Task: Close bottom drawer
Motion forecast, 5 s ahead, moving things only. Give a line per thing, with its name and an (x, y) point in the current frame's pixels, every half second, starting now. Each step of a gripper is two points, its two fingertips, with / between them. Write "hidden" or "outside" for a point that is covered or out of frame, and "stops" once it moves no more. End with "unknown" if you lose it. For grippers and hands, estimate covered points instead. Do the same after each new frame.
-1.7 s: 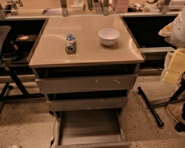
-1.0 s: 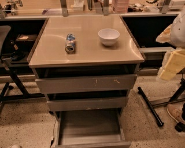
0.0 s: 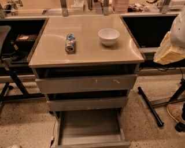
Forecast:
robot gripper with yellow fingers: (154, 58)/(155, 61) (154, 68)/(154, 71) (150, 86)/(151, 89) (145, 108)/(146, 111) (140, 129)/(141, 132) outside outside outside outside outside outside

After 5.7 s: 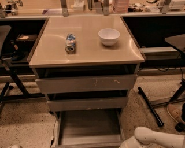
gray wooden drawer: (90, 130) (90, 130) (90, 130) (90, 130) (90, 129) (90, 125) (90, 123) (90, 121) (89, 117) (89, 114) (89, 110)
robot gripper with yellow fingers: outside outside (109, 147)/(110, 147) (109, 147)/(110, 147) (108, 147)/(109, 147) (109, 142)/(110, 144) (109, 140)/(110, 141) (109, 137)/(110, 138) (109, 133)/(110, 135) (110, 126)/(110, 128) (109, 120)/(110, 122)

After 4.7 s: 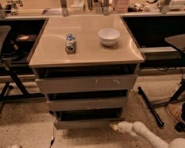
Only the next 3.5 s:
gray wooden drawer: (89, 112) (89, 109) stops
robot gripper with yellow fingers: (110, 123)/(110, 125) (109, 118)/(109, 120) (108, 117)/(109, 119) (117, 119)/(118, 121) (135, 122)/(135, 124) (141, 123)/(141, 125) (143, 123)/(144, 126) (143, 124)/(139, 125)

